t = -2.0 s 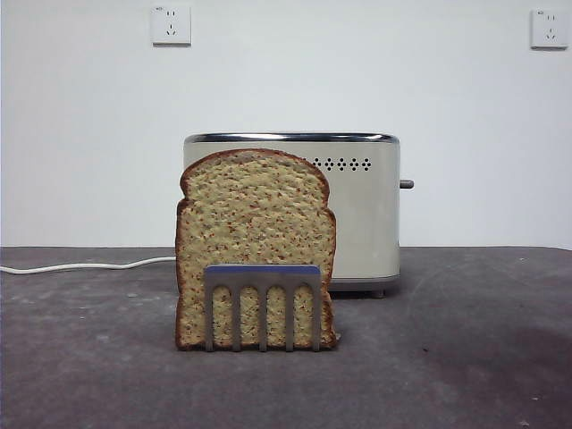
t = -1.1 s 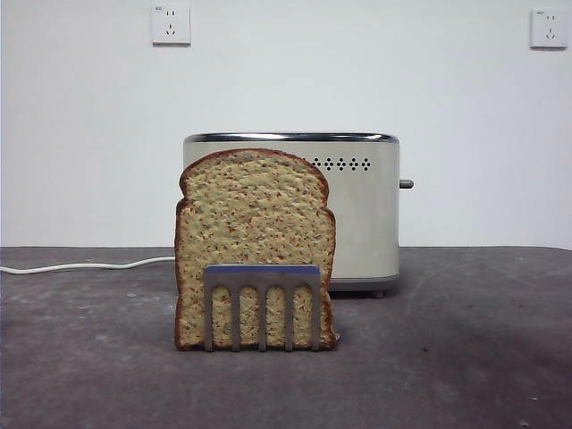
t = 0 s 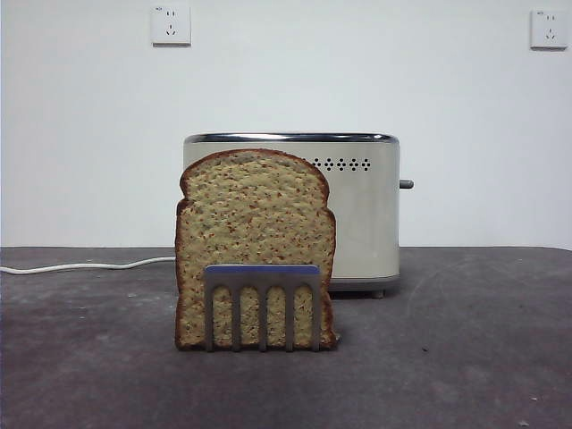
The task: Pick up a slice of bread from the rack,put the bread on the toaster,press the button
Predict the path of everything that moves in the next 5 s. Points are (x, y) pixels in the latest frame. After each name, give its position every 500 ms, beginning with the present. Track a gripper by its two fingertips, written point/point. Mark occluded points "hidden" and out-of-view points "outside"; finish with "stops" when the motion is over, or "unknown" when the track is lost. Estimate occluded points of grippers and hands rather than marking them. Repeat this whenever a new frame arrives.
slice of bread: (256, 251) (256, 251) (256, 251) (256, 251) (256, 251) (272, 206) (268, 65) (278, 45) (286, 93) (287, 118) (288, 138)
left gripper: outside outside (205, 30)/(200, 35) (250, 128)/(252, 126) (261, 178)/(264, 174) (273, 136)/(274, 133) (267, 39)/(269, 38) outside (289, 62)/(289, 64) (323, 87)/(324, 90) (399, 101)/(402, 103)

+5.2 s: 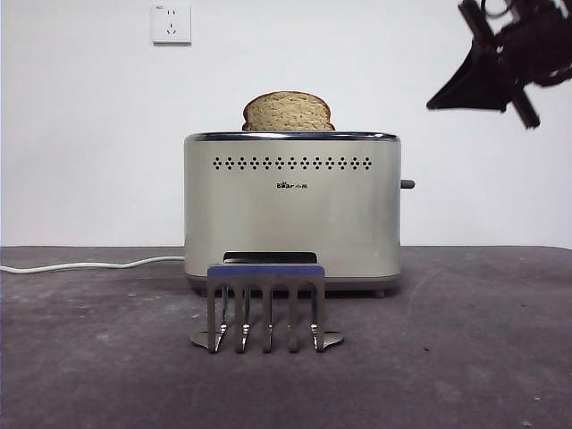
slice of bread: (288, 145) (288, 145) (288, 146) (287, 171) (287, 181) (287, 180) (287, 172) (287, 142) stops
gray toaster lever: (407, 184) (407, 184) (407, 185) (407, 213) (407, 225) (407, 224) (407, 210) (407, 184) stops
left gripper: (427, 105)/(430, 108) (406, 159)/(408, 160) (399, 175)/(402, 176) (398, 204)/(401, 205) (398, 216)/(400, 217) (399, 215)/(401, 215) (414, 169)/(417, 171) (464, 10)/(467, 13) outside outside outside

